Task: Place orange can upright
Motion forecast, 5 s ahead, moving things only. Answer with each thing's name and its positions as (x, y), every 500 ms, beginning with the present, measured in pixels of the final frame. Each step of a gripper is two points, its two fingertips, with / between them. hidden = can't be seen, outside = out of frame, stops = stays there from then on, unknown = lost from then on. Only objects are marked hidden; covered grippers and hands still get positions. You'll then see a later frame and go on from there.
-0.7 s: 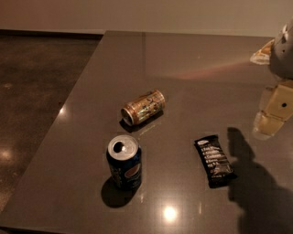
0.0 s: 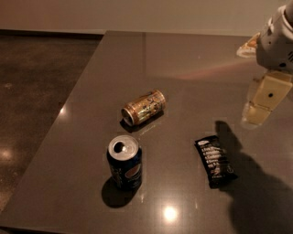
orange can: (143, 108) (143, 108) (143, 108) (143, 108) (143, 108) (143, 108) (143, 108) (143, 107) (143, 106) (148, 97) (152, 86)
robot gripper: (249, 125)/(239, 53) (217, 122)/(199, 54) (185, 118)/(160, 54) (165, 124)/(134, 66) (152, 132)/(118, 79) (151, 133)/(117, 85) (150, 132)/(120, 89) (147, 128)/(125, 93) (141, 119)/(130, 97) (144, 107)/(135, 88) (145, 92)/(140, 77)

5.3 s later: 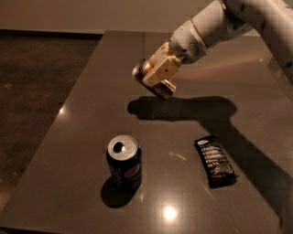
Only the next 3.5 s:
robot gripper: (146, 82)/(142, 70) (146, 75)/(146, 64) (148, 75)/(150, 63) (149, 75)/(153, 64) (150, 75)/(154, 64) (150, 75)/(155, 64) (148, 78)/(159, 61) (146, 80)/(164, 57)

